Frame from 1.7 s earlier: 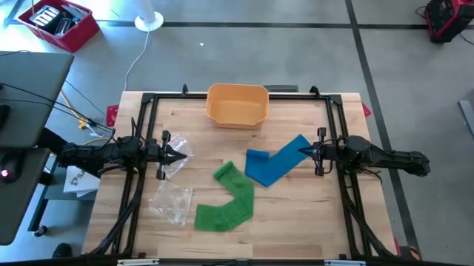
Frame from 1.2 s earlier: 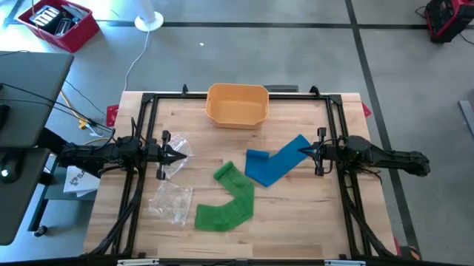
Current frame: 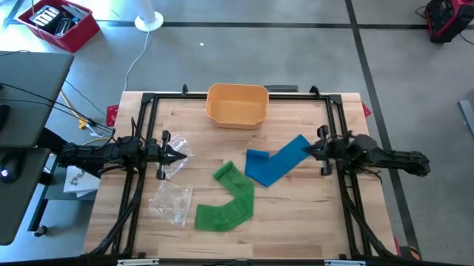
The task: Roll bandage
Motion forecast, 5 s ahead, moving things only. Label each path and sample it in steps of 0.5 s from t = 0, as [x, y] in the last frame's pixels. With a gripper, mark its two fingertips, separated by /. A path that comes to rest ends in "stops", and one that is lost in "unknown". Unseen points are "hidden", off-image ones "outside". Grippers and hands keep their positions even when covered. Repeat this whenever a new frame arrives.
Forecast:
blue bandage: [276, 162] [276, 162] [276, 162] [276, 162] [276, 161] [271, 160] [267, 160] [262, 153] [259, 151] [260, 159] [260, 164]
robot's left gripper: [187, 157]/[187, 157] [187, 157]/[187, 157] [187, 157]/[187, 157] [187, 157]/[187, 157] [187, 157]/[187, 157] [187, 157]/[187, 157] [187, 157]/[187, 157] [187, 157]/[187, 157] [187, 157]/[187, 157] [186, 149]/[186, 149] [158, 146]/[158, 146]
robot's right gripper: [303, 149]/[303, 149] [297, 140]/[297, 140] [279, 158]/[281, 155] [267, 154]/[271, 153] [262, 157]/[266, 156] [259, 155]/[263, 154] [259, 154]/[259, 154] [257, 149]/[257, 149] [269, 152]/[269, 152] [271, 160]/[271, 160] [269, 161]/[269, 161]

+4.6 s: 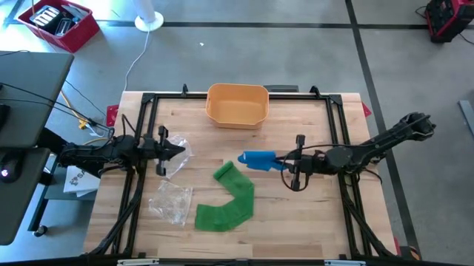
blue bandage: [261, 160] [260, 165] [261, 170] [263, 176] [262, 168] [263, 170] [262, 168] [262, 165] [261, 163] [257, 162] [253, 163]
robot's left gripper: [185, 149]/[185, 149] [157, 152]/[157, 152] [235, 167]/[235, 167] [254, 176]/[255, 179] [245, 172]/[246, 177] [250, 171]/[250, 176] [253, 162]/[254, 167] [254, 158]/[254, 160] [248, 162]/[248, 162] [246, 163]/[246, 163] [247, 168]/[247, 168]
robot's right gripper: [271, 160]/[271, 160] [269, 163]/[269, 163] [271, 168]/[271, 168] [274, 171]/[274, 171] [273, 168]/[273, 168] [273, 168]/[273, 168] [273, 168]/[273, 168] [273, 166]/[273, 165] [278, 162]/[279, 155] [274, 167]/[276, 157] [270, 149]/[270, 148]

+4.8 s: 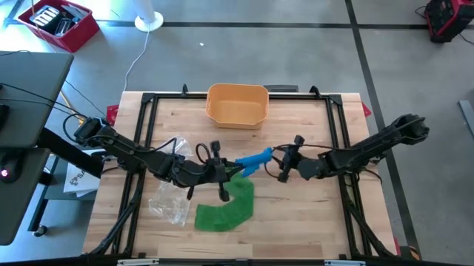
blue bandage: [253, 161] [253, 166] [253, 165] [252, 165] [254, 157] [250, 149] [250, 154] [257, 164] [263, 168] stops
robot's left gripper: [247, 165]/[247, 165] [244, 163]/[244, 163] [243, 164]/[243, 164] [238, 164]/[238, 164] [238, 167]/[238, 167] [223, 152]/[223, 152] [216, 137]/[216, 137] [235, 125]/[235, 125] [246, 140]/[246, 140] stops
robot's right gripper: [269, 154]/[272, 148] [271, 158]/[272, 154] [262, 172]/[264, 162] [261, 172]/[260, 163] [257, 157]/[257, 156] [283, 134]/[283, 134] [280, 179]/[280, 179] [283, 209]/[283, 209] [276, 200]/[274, 195] [274, 200]/[274, 195] [279, 223]/[283, 216]

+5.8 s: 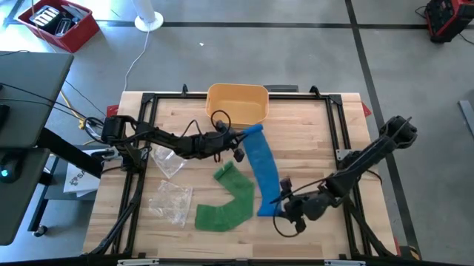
blue bandage: [264, 171] [260, 160] [262, 163] [262, 164] [264, 167] [266, 168] [267, 168] [268, 170] [270, 174] [272, 178] [273, 180]
robot's left gripper: [246, 133]/[246, 133] [248, 129]/[248, 129] [249, 134]/[249, 134] [249, 134]/[249, 134] [248, 133]/[248, 133] [245, 128]/[245, 128] [246, 129]/[246, 129] [251, 134]/[251, 134] [257, 162]/[257, 162] [257, 165]/[257, 165] [257, 168]/[257, 168]
robot's right gripper: [273, 214]/[270, 204] [283, 198]/[278, 190] [282, 208]/[279, 198] [262, 189]/[262, 186] [274, 216]/[274, 216] [281, 226]/[281, 226] [280, 215]/[280, 215] [280, 202]/[280, 202] [283, 176]/[283, 170] [279, 170]/[280, 162] [278, 171]/[278, 164]

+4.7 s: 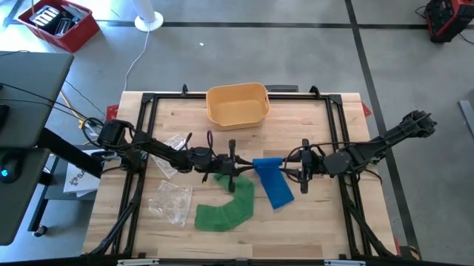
robot's left gripper: [257, 166]/[257, 166] [257, 168]/[257, 169] [258, 157]/[257, 162] [257, 162]/[257, 163] [255, 178]/[255, 179] [256, 165]/[254, 169] [256, 166]/[256, 167] [255, 176]/[255, 176] [256, 174]/[255, 176] [259, 159]/[257, 164] [258, 168]/[258, 169]
robot's right gripper: [279, 169]/[279, 162] [276, 167]/[276, 163] [275, 171]/[275, 170] [276, 171]/[276, 165] [276, 172]/[276, 169] [278, 177]/[278, 177] [278, 176]/[278, 175] [278, 176]/[278, 170] [277, 172]/[277, 171] [277, 172]/[277, 171] [277, 173]/[277, 167]

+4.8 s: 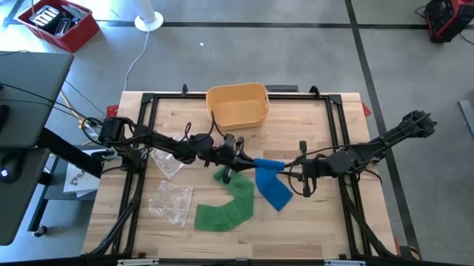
robot's left gripper: [259, 165]/[259, 165] [257, 173]/[257, 174] [257, 163]/[255, 166] [256, 164]/[256, 165] [254, 178]/[254, 178] [253, 183]/[252, 183] [256, 173]/[253, 177] [258, 168]/[257, 170] [256, 175]/[256, 176] [257, 180]/[257, 181] [258, 168]/[257, 171]
robot's right gripper: [277, 172]/[277, 168] [276, 172]/[276, 168] [278, 173]/[278, 173] [275, 174]/[275, 173] stops

